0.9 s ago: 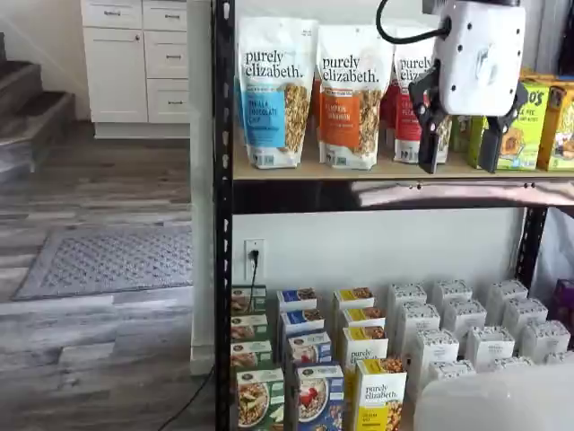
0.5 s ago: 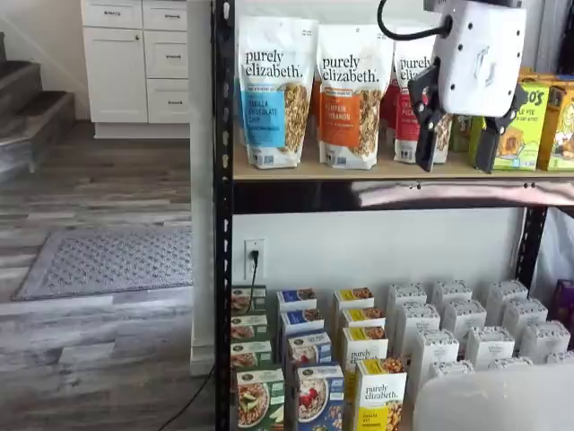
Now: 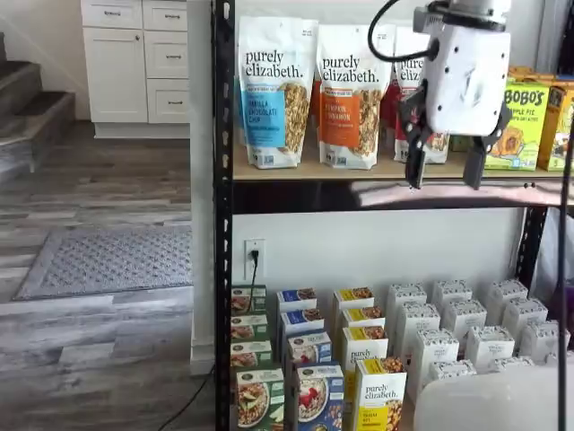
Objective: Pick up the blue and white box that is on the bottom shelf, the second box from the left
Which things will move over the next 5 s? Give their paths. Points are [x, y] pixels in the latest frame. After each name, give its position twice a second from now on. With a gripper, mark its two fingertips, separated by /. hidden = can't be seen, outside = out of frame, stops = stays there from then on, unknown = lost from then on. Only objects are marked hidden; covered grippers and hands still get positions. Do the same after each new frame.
white gripper with black fingers: [415, 188]/[474, 189] [392, 224]/[448, 224] [377, 259]/[431, 258] [363, 294]/[414, 293] [350, 323]/[399, 322] [335, 338]/[382, 340] [317, 351]/[362, 352] [308, 357]/[352, 360] [310, 367]/[353, 367] [313, 387]/[354, 384] [310, 393]/[352, 391]

